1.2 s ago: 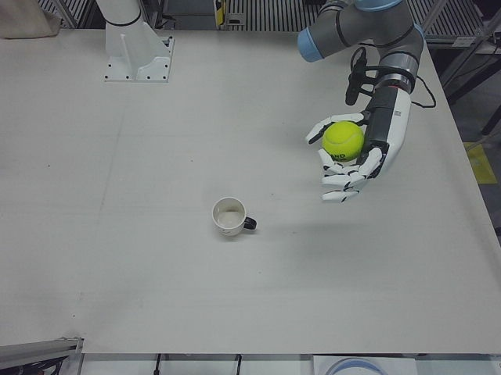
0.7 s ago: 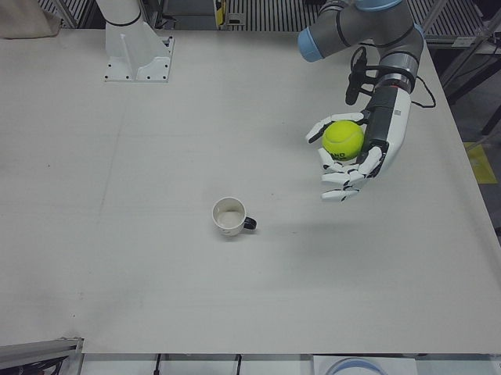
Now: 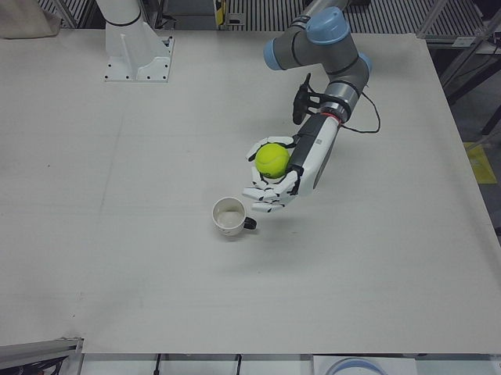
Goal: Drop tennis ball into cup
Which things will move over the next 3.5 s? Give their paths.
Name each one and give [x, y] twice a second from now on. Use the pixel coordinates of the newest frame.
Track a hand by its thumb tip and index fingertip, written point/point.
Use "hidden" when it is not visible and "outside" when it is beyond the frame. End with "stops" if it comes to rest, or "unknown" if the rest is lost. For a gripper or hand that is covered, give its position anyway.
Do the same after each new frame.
yellow-green tennis ball: [272, 160] [243, 175] [226, 188] [217, 199] [215, 206] [223, 207] [231, 210] [230, 213]
white five-fingered robot hand: [248, 159]/[254, 167] [223, 172]/[227, 181] [207, 182]/[211, 193] [199, 190]/[203, 203] [197, 191]/[200, 209] [204, 183]/[205, 211] [211, 175]/[211, 213] [246, 174]/[246, 231]

